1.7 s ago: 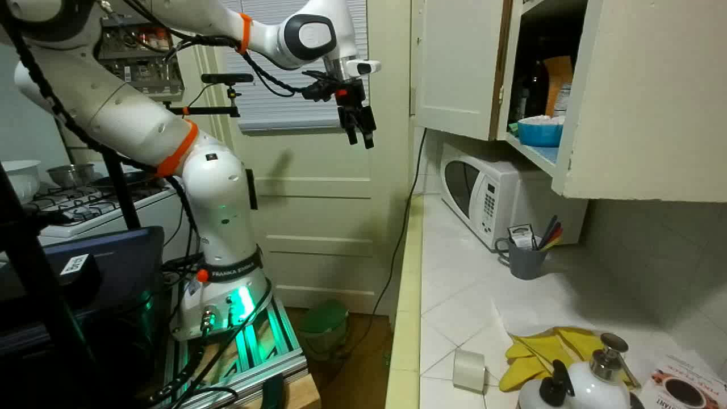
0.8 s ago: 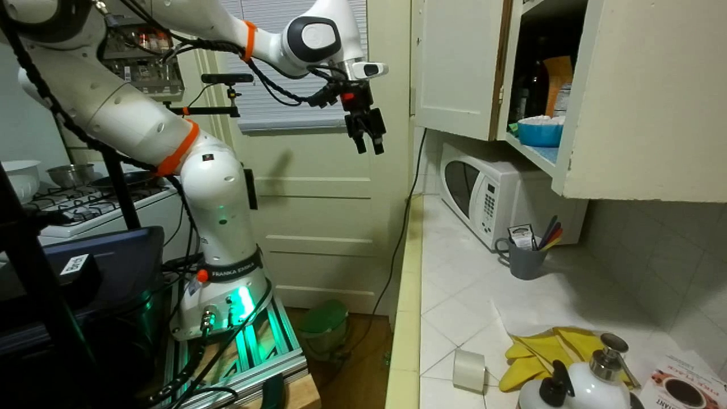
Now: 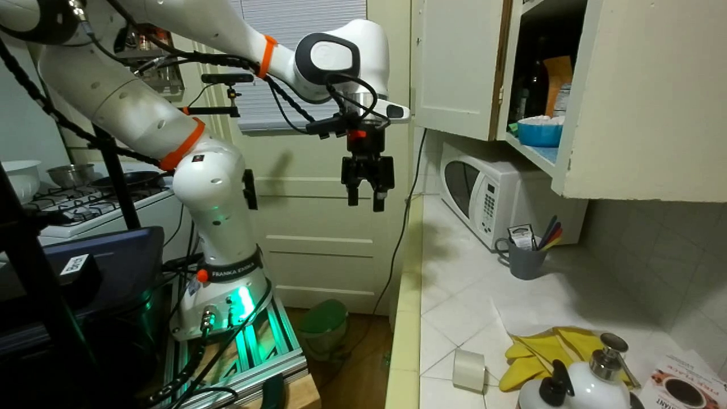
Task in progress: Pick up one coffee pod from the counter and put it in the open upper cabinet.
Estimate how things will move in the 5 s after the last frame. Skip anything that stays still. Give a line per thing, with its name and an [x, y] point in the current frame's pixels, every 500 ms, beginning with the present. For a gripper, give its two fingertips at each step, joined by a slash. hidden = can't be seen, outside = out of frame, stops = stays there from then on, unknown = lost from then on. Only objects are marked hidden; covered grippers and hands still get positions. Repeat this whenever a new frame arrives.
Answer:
gripper: [379, 212]/[355, 207] [380, 217]/[356, 212] [386, 241]/[361, 234] [402, 249]/[373, 246] [418, 284]/[377, 283] [436, 285]/[393, 287] [446, 316]/[402, 314] [453, 329]/[406, 328] [504, 340]/[447, 350] [491, 336]/[440, 344] [503, 323]/[453, 332]

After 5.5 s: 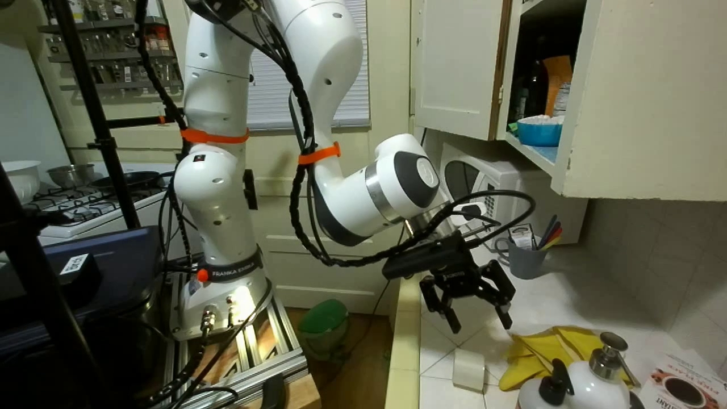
off-white tape roll: [469, 370] [471, 370] [473, 369] [477, 365] [483, 361] [485, 359] [487, 361] [482, 349] [467, 297] [460, 223] [458, 193]
gripper: [506, 325]/[459, 330] [493, 352]/[447, 353] [506, 357]/[459, 358] [501, 369]/[457, 368] [494, 368]/[476, 368] [505, 352]/[467, 355] [502, 347]/[485, 350] [494, 349]/[488, 350] [477, 280]/[471, 282] [466, 210]/[461, 214] [462, 170]/[458, 175]

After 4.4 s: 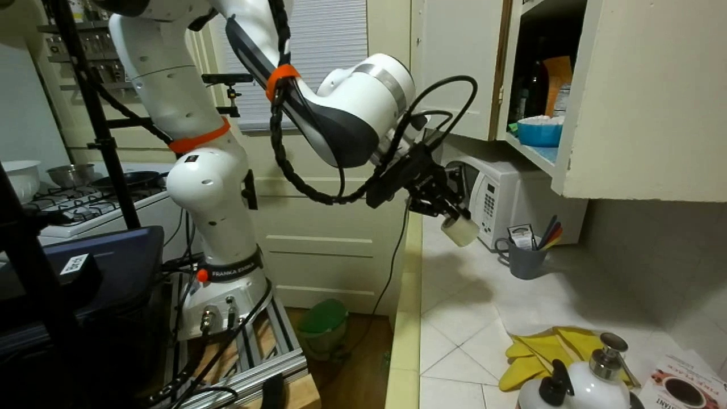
off-white tape roll: [460, 229] [458, 199] [457, 169] [462, 132] [467, 81] [472, 30] hidden hidden hidden hidden hidden
gripper: [468, 218]/[463, 221] [463, 179]/[458, 183] [459, 155]/[456, 160] [463, 106]/[460, 112] [463, 26]/[463, 33] [467, 19]/[467, 27] outside outside outside outside outside

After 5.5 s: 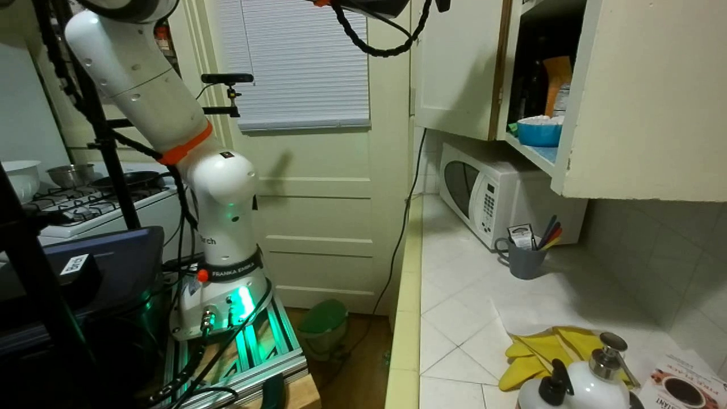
gripper: outside outside outside outside outside outside outside outside outside [476, 15]/[448, 43] [420, 78]/[394, 91]

